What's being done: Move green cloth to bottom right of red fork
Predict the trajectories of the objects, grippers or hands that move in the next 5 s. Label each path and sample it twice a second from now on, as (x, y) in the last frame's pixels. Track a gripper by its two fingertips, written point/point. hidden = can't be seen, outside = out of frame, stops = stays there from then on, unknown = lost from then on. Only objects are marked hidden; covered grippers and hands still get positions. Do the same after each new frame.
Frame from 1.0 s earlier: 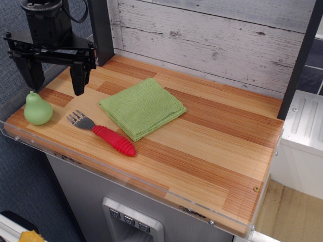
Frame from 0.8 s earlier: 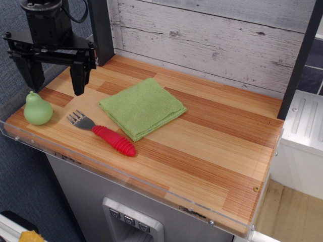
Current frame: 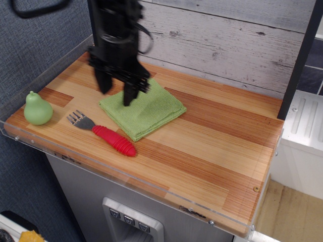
green cloth: (143, 108) (143, 108) (143, 108) (149, 108) (172, 111) (198, 125) (213, 151) (209, 167) (211, 179) (207, 174) (207, 174)
black gripper: (104, 93)/(127, 105) (132, 98)/(140, 103) (139, 102)/(143, 105) (145, 103)/(149, 105) (166, 106)/(171, 107) (191, 121)/(196, 122) (204, 146)/(210, 147) (200, 161)/(207, 162) (201, 173)/(207, 174) (188, 155)/(219, 163) (181, 140)/(223, 154)

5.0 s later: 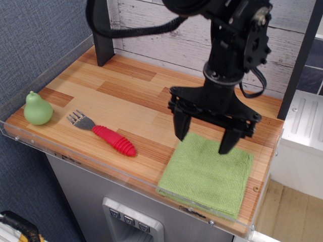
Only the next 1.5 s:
black gripper: (181, 140)/(223, 154) (162, 100)/(199, 113) (134, 77)/(165, 86) (114, 65)/(143, 74)

